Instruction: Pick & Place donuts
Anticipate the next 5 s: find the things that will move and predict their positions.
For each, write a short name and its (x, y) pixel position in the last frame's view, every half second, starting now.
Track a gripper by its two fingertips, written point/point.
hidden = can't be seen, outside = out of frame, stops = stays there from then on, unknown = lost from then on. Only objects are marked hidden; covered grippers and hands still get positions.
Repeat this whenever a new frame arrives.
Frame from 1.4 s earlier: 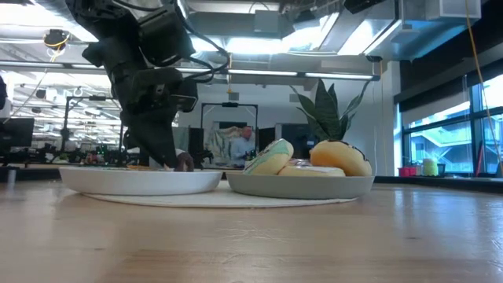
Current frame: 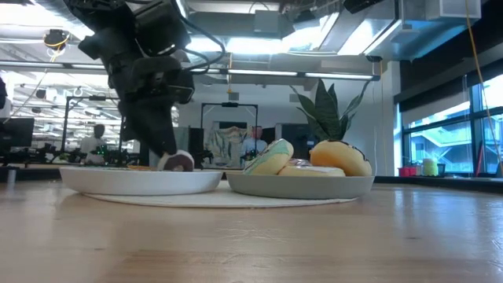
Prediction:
chocolate-frosted donut: (176, 164) (174, 167) (173, 170) (174, 176) stops
robot's left gripper: (171, 159)/(174, 154) (165, 164)/(169, 160) (165, 165)/(170, 162) (166, 165)/(170, 163) (176, 122)/(178, 118) (171, 97)/(171, 94) (162, 66)/(159, 58) (149, 64)/(145, 56) (148, 66)/(145, 59) (151, 74)/(149, 68) (143, 59)/(141, 52)
robot's right gripper: (346, 9)/(350, 12) (346, 9)/(350, 12) (346, 9)/(350, 12) (346, 9)/(350, 12) (349, 39)/(354, 38) (366, 85)/(369, 90) (376, 84)/(371, 95) (388, 72)/(382, 84) (400, 78)/(393, 89) (399, 69)/(394, 74) (394, 80)/(396, 82)

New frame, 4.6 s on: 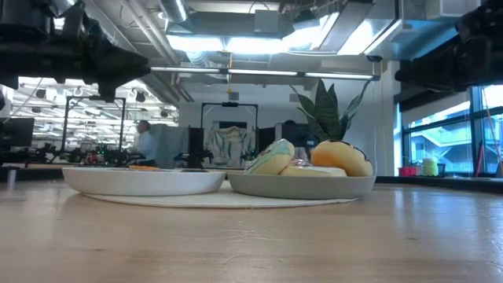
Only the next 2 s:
robot's left gripper: (150, 71)/(149, 65) (142, 58)/(139, 51) (138, 52)/(134, 44) stops
robot's right gripper: (396, 74)/(394, 77) (394, 80)/(396, 82) (394, 80)/(396, 83) (394, 81)/(396, 83) (419, 53)/(404, 61)

